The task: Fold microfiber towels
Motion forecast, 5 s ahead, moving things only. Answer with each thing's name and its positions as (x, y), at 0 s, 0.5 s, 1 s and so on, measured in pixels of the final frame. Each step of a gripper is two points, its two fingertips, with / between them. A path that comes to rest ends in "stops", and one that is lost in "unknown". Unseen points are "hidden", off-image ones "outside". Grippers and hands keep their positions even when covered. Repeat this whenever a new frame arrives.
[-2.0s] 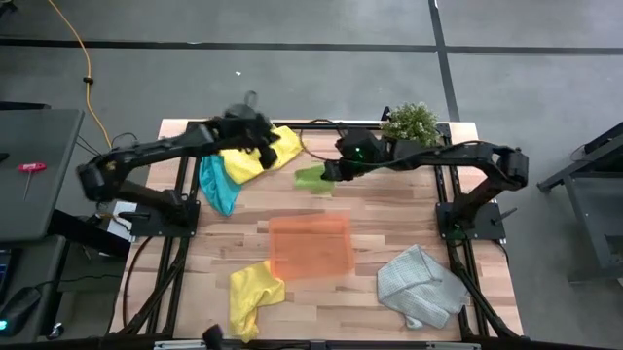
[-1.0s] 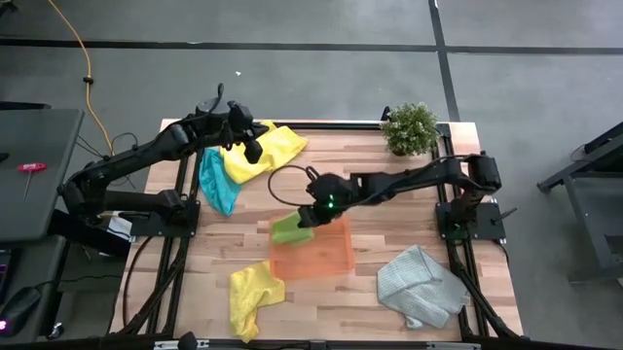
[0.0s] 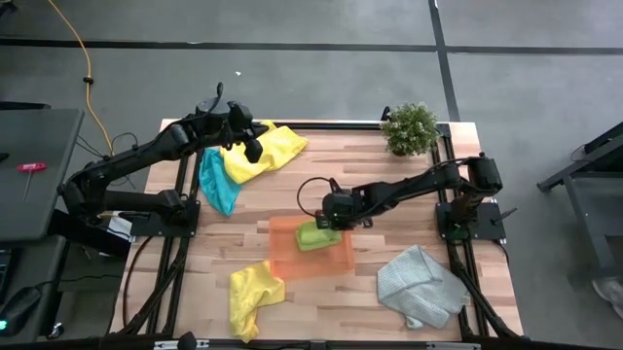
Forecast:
robot's left gripper: (268, 128)/(268, 128) (268, 128)/(268, 128) (269, 129)/(269, 129) (275, 133)/(275, 133) (277, 130)/(277, 130) (278, 130)/(278, 131) (288, 147)/(288, 148) (301, 169)/(301, 169) (302, 167)/(302, 167) stops
robot's right gripper: (332, 228)/(333, 228) (338, 227)/(345, 228) (342, 216)/(352, 215) (335, 212)/(344, 208) (367, 211)/(376, 204) (382, 242)/(389, 236) (401, 265)/(408, 257) (433, 286)/(440, 278) (436, 282)/(443, 274) (435, 282)/(440, 278) (436, 286)/(436, 286)

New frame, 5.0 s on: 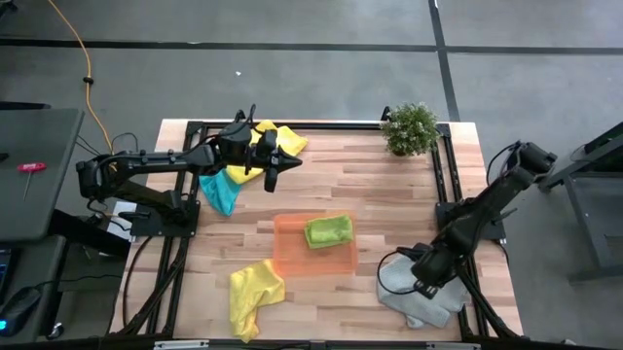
grey waffle towel: (421, 288) (415, 267) (372, 184) (340, 158) (332, 164) (328, 175) (333, 175) (333, 172) (333, 172) (326, 161) (327, 163)
robot's left gripper: (302, 163)/(302, 163) (308, 142)/(308, 142) (307, 141)/(307, 141) (303, 152)/(303, 152) (290, 169)/(290, 169) (289, 172)/(289, 172) (299, 172)/(300, 174) (295, 172)/(300, 175) (295, 172)/(296, 173) (279, 151)/(279, 151) (281, 162)/(281, 162)
robot's right gripper: (436, 286)/(436, 286) (387, 200)/(387, 200) (372, 122)/(372, 122) (324, 155)/(324, 155) (297, 175)/(297, 175) (295, 165)/(301, 162) (321, 159)/(329, 152) (327, 156)/(335, 149) (328, 155)/(338, 148) (346, 164)/(358, 161) (337, 141)/(347, 139)

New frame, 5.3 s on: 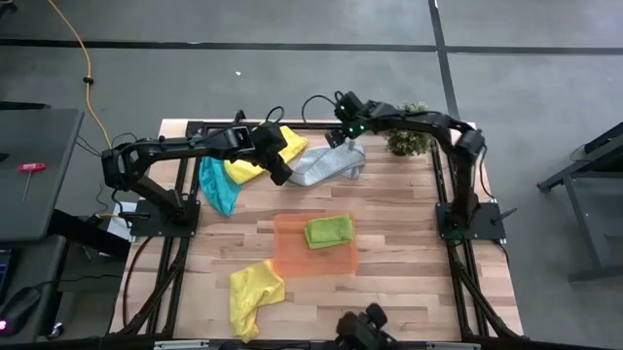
grey waffle towel: (328, 163) (328, 163) (328, 163) (328, 157) (327, 149) (322, 132) (316, 115) (306, 97) (292, 122) (293, 133) (305, 162)
robot's left gripper: (283, 162)/(283, 162) (283, 162)/(283, 162) (282, 160)/(282, 160) (282, 160)/(282, 160) (271, 126)/(271, 126) (265, 91)/(265, 91) (257, 60)/(257, 60) (251, 31)/(251, 31) (273, 109)/(273, 109) (290, 98)/(290, 98) (289, 141)/(289, 141)
robot's right gripper: (333, 140)/(342, 134) (336, 143)/(341, 138) (340, 143)/(342, 141) (337, 144)/(338, 143) (342, 128)/(342, 128) (363, 106)/(363, 106) (380, 80)/(380, 80) (399, 55)/(399, 55) (376, 98)/(376, 98) (353, 136)/(353, 136) (343, 169)/(345, 163)

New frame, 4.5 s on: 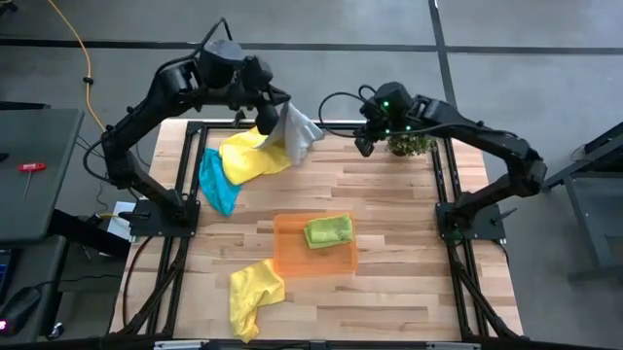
grey waffle towel: (293, 133) (305, 162) stops
robot's left gripper: (290, 98)/(290, 98) (289, 141)/(289, 141) (285, 173)/(285, 173) (274, 145)/(274, 145) (274, 143)/(274, 143) (274, 143)/(274, 143) (273, 141)/(273, 141) (273, 132)/(273, 132) stops
robot's right gripper: (353, 136)/(353, 136) (343, 169)/(345, 163) (329, 184)/(331, 177) (317, 184)/(320, 178) (313, 183)/(314, 176) (314, 180)/(316, 172) (317, 173)/(317, 172) (323, 165)/(323, 164) (317, 176)/(320, 169) (318, 181)/(320, 173) (317, 177)/(318, 175)

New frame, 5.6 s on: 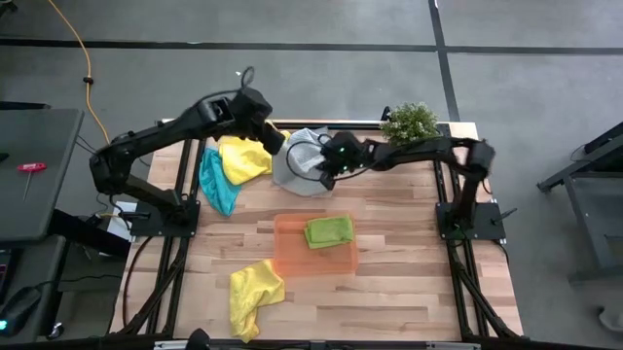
grey waffle towel: (303, 162) (304, 131) (306, 112) (313, 144) (318, 170) (317, 176) stops
robot's left gripper: (274, 130)/(274, 130) (256, 80)/(256, 80) (251, 55)/(251, 55) (275, 118)/(275, 118) (259, 202)/(259, 202) (260, 205)/(260, 205) (258, 166)/(258, 166) (265, 169)/(265, 169) (261, 158)/(261, 158) (260, 153)/(260, 153) (264, 146)/(264, 146)
robot's right gripper: (317, 166)/(317, 166) (356, 107)/(356, 107) (373, 82)/(373, 82) (378, 115)/(378, 115) (379, 185)/(379, 185) (372, 188)/(372, 188) (368, 168)/(368, 168) (362, 170)/(362, 170) (358, 163)/(358, 163) (354, 158)/(354, 158) (358, 153)/(358, 153)

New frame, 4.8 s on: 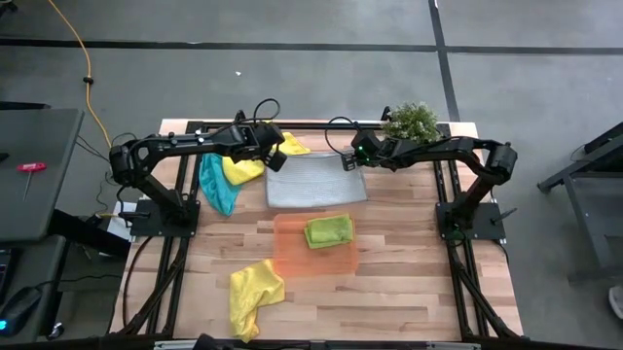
robot's left gripper: (264, 147)/(264, 147) (262, 147)/(262, 147) (261, 151)/(262, 151) (259, 147)/(262, 150) (261, 158)/(267, 164) (271, 200)/(272, 208) (268, 204)/(269, 213) (268, 208)/(268, 211) (268, 209)/(268, 210) (267, 207)/(267, 207) (265, 189)/(265, 189)
robot's right gripper: (356, 155)/(356, 155) (358, 152)/(358, 152) (358, 152)/(358, 152) (356, 152)/(361, 151) (347, 155)/(355, 152) (351, 180)/(355, 174) (353, 184)/(357, 177) (363, 201)/(362, 192) (364, 202)/(364, 197) (362, 198)/(362, 198) (366, 188)/(366, 188)

